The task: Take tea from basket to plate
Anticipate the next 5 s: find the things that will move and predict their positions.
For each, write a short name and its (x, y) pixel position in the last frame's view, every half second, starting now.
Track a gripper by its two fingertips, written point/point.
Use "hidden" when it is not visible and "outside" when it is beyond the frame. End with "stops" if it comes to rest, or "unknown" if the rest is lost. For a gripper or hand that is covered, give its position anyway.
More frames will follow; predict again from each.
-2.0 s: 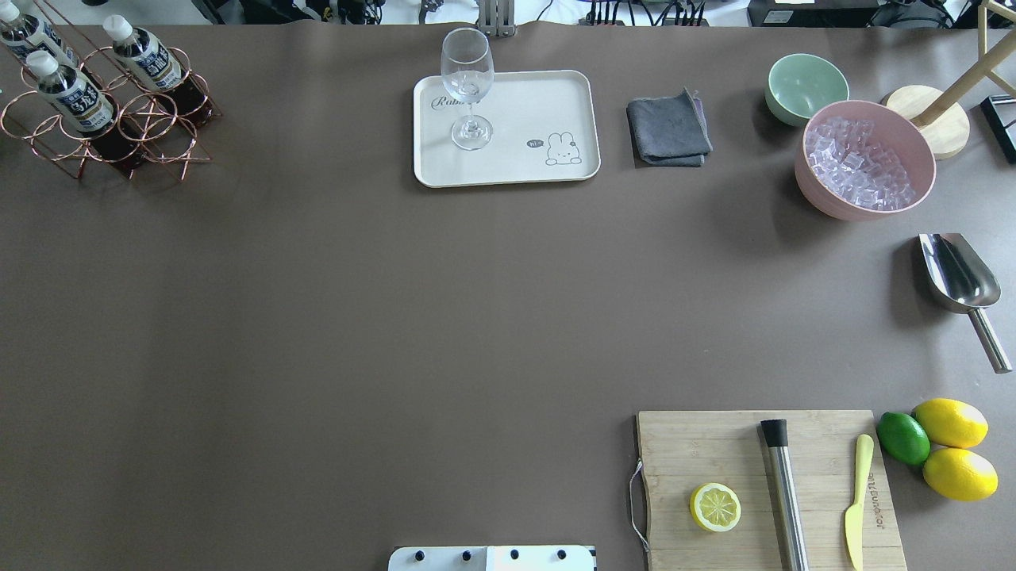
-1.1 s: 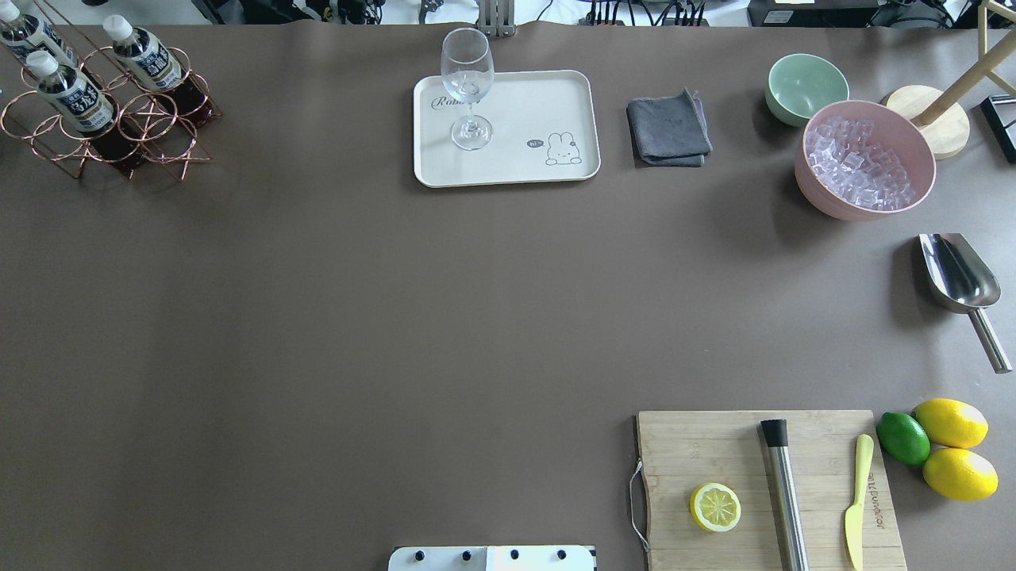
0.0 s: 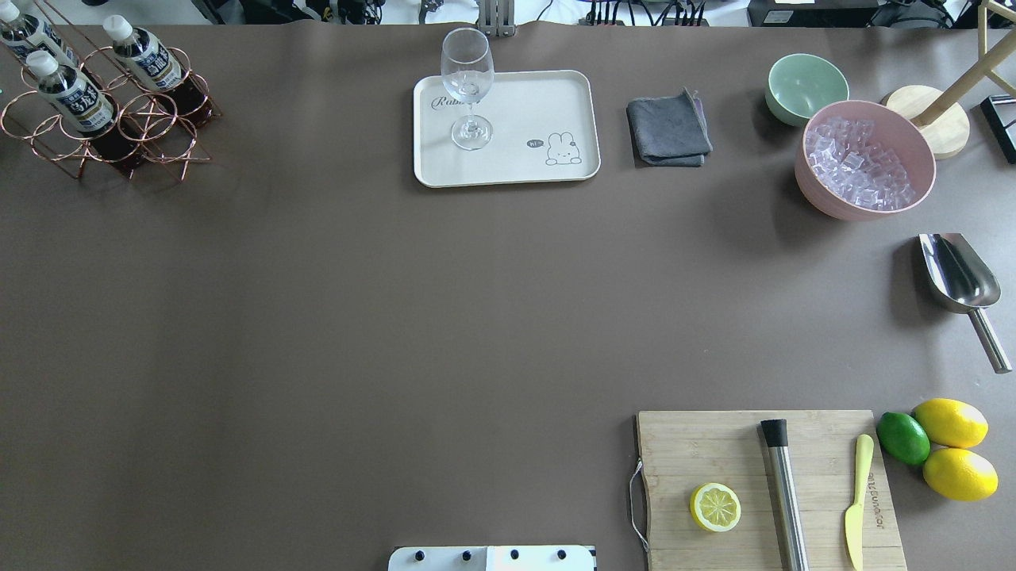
robot's left gripper: outside outside outside outside outside outside outside (7, 19)/outside outside outside (6, 10)/outside

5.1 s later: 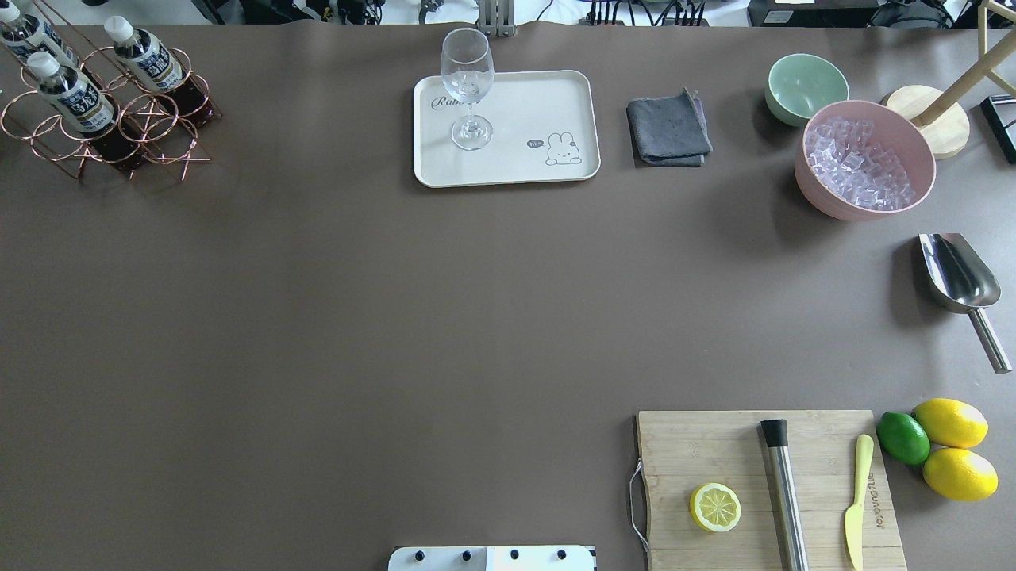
copper wire basket: (105, 108) (96, 113) (119, 136) (202, 195) (315, 240) (417, 288) (485, 306) (503, 340) (510, 337) (509, 344) (506, 352)
white-capped tea bottle: (160, 73) (154, 78) (185, 99) (281, 155) (387, 190) (482, 234) (546, 255) (564, 293) (568, 279) (571, 290) (575, 304)
white-capped tea bottle: (89, 113) (74, 117) (98, 143) (190, 212) (308, 261) (411, 308) (480, 327) (500, 362) (513, 357) (509, 364) (503, 373)
white-capped tea bottle: (46, 54) (38, 57) (59, 77) (141, 141) (245, 197) (339, 251) (407, 270) (428, 304) (434, 307) stops
robot's left gripper: (9, 3)/outside outside (2, 1)/outside (131, 89)/(134, 69) (255, 156)/(255, 135) (391, 199)/(390, 178) (467, 246)/(466, 226) (496, 261)/(494, 240) (501, 260)/(499, 240) (504, 264)/(502, 243) (503, 275)/(501, 255)

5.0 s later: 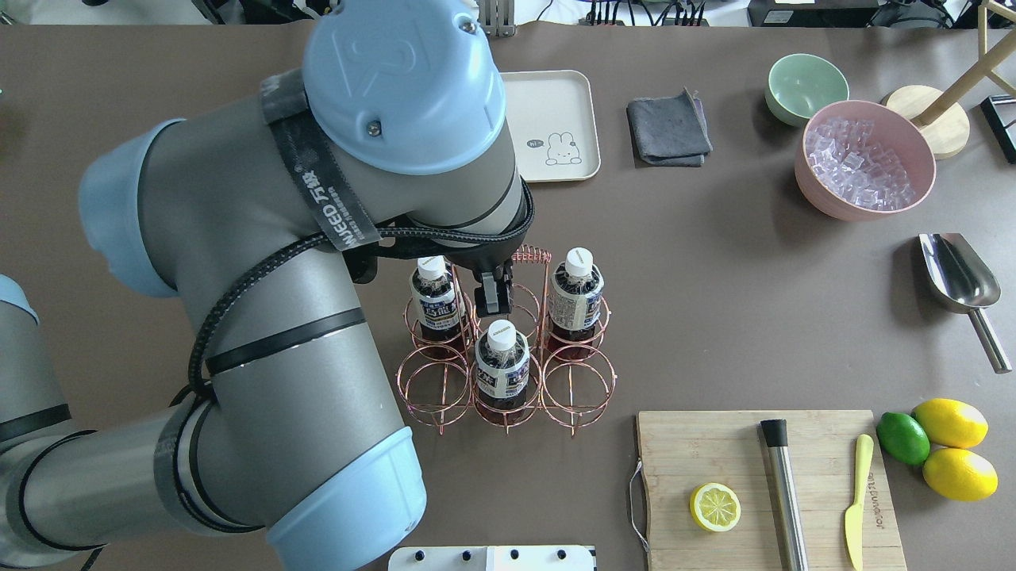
copper wire basket: (506, 352) (511, 340) (514, 351) (518, 363) (517, 368) (516, 373) stops
white-capped tea bottle: (575, 305) (576, 291) (578, 300) (579, 311) (580, 316) (581, 320) stops
white-capped tea bottle: (503, 373) (508, 365) (511, 376) (514, 389) (513, 393) (512, 397) stops
white-capped tea bottle: (437, 306) (439, 302) (441, 314) (443, 327) (443, 330) (443, 333) stops
robot's left gripper: (503, 275)/(501, 255) (506, 284)/(504, 263) (509, 295)/(507, 274) (508, 301)/(506, 280) (506, 313)/(504, 291) (507, 320)/(506, 298) (509, 324)/(507, 303) stops
robot's right gripper: outside outside (940, 172)/(978, 159) (866, 183)/(893, 157) (811, 193)/(827, 155) (736, 217)/(742, 164) (707, 226)/(707, 167) (667, 271)/(663, 209) (626, 314)/(622, 248) (610, 321)/(606, 249) (587, 348)/(583, 274)

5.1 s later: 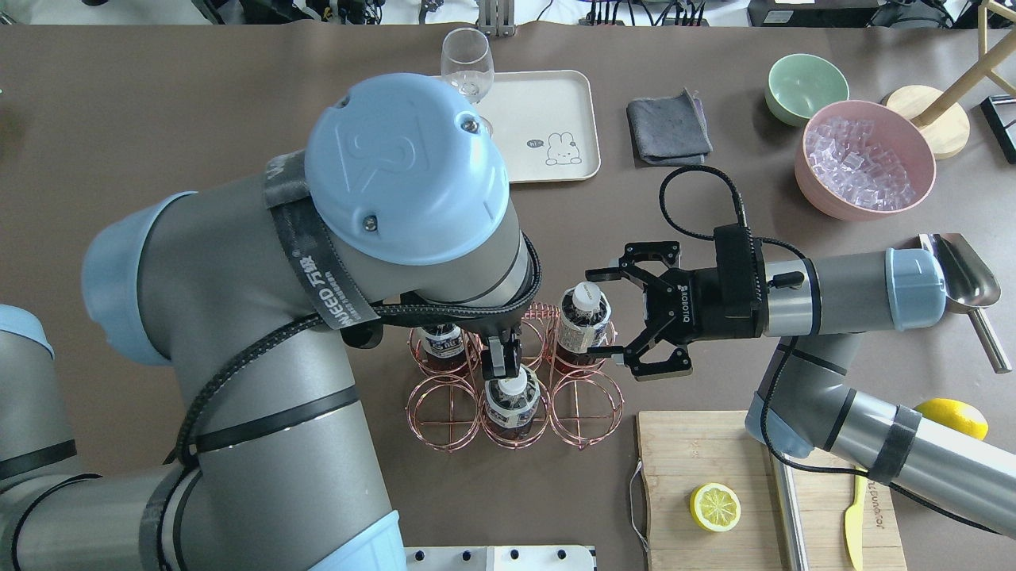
copper wire basket: (516, 379) (516, 381) (516, 381) (516, 381) (516, 378) (516, 376) (518, 374) (518, 369) (511, 357) (464, 306) (350, 250)
white-capped tea bottle: (583, 327) (583, 327) (584, 328) (584, 326) (588, 308) (594, 280) (610, 203) (625, 129) (632, 65) (590, 56) (561, 75)
white-capped tea bottle: (511, 403) (511, 403) (511, 403) (511, 403) (513, 400) (514, 398) (514, 398) (513, 395) (506, 384) (457, 331) (343, 272)
white-capped tea bottle: (444, 338) (444, 338) (444, 338) (444, 338) (444, 338) (443, 338) (443, 338) (441, 333) (433, 322) (387, 272) (277, 211)
robot's left gripper: (511, 332)/(509, 310) (512, 336)/(511, 315) (515, 340)/(513, 319) (515, 342)/(514, 321) (515, 342)/(514, 321) (514, 342)/(513, 321) (515, 344)/(513, 323) (516, 344)/(515, 322) (500, 311)/(498, 290) (440, 249)/(438, 227) (304, 178)/(304, 157)
robot's right gripper: (585, 351)/(581, 278) (580, 350)/(578, 280) (573, 339)/(573, 278) (565, 318)/(565, 291) (575, 298)/(575, 271) (591, 252)/(592, 224) (619, 157)/(622, 130) (629, 46)/(638, 25) (620, 11)/outside (570, 2)/outside (539, 15)/(555, 1)

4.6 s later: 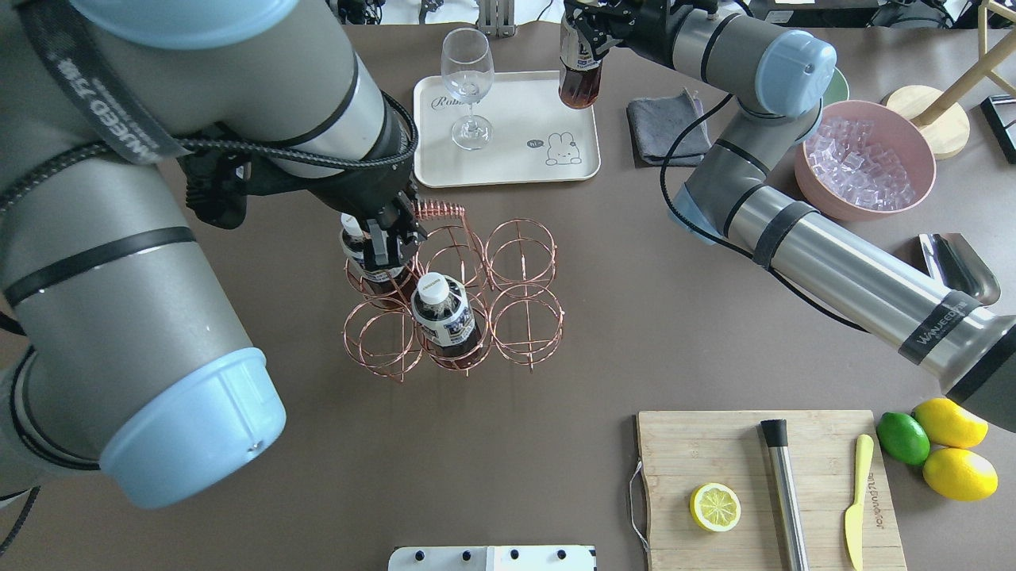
copper wire basket: (454, 295) (323, 238) (217, 190) (154, 155) (111, 130) (93, 114) (82, 99) (78, 103) stops
white-capped tea bottle: (581, 54) (556, 80) (541, 98) (546, 102) stops
white-capped tea bottle: (448, 320) (316, 260) (207, 208) (137, 169) (89, 141) (64, 122) (50, 107) (46, 109) stops
white-capped tea bottle: (378, 262) (251, 198) (147, 144) (82, 103) (40, 74) (23, 61) (15, 52) (13, 57) (11, 62) stops
robot's left gripper: (419, 237)/(418, 216) (268, 161)/(269, 141) (104, 100)/(107, 82) (22, 53)/(27, 37) outside outside outside outside outside outside outside
robot's right gripper: (561, 2)/outside (534, 22)/(550, 9) (516, 56)/(532, 44) (523, 66)/(539, 53) (518, 73)/(554, 41) (546, 51)/(587, 9) (595, 61)/(628, 21) (603, 76)/(638, 44) (644, 123)/(684, 103) (751, 174)/(794, 159) (888, 220)/(937, 210)

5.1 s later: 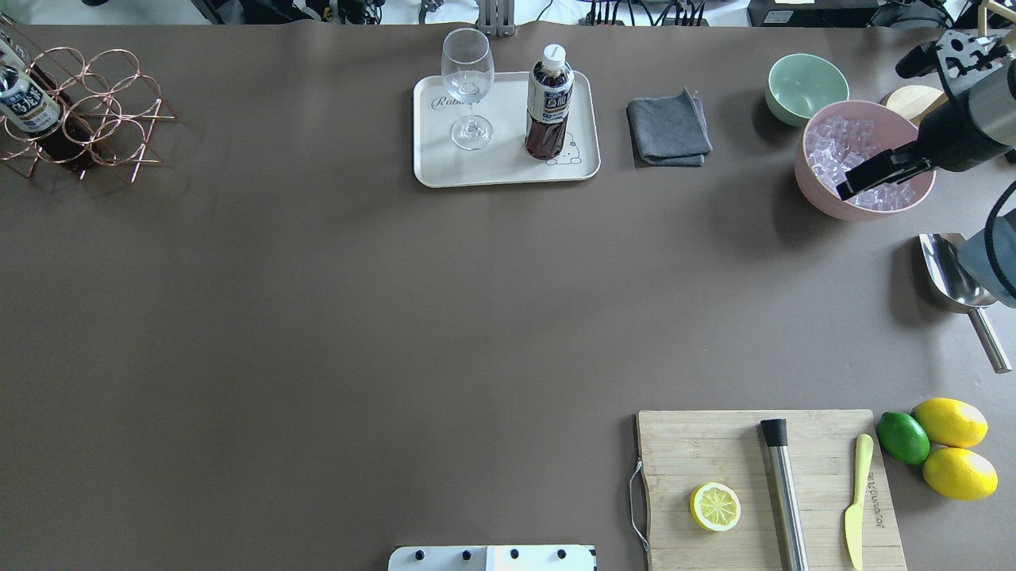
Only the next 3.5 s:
robot's right gripper: (915, 228)/(966, 221) (1001, 249)/outside outside outside outside stops

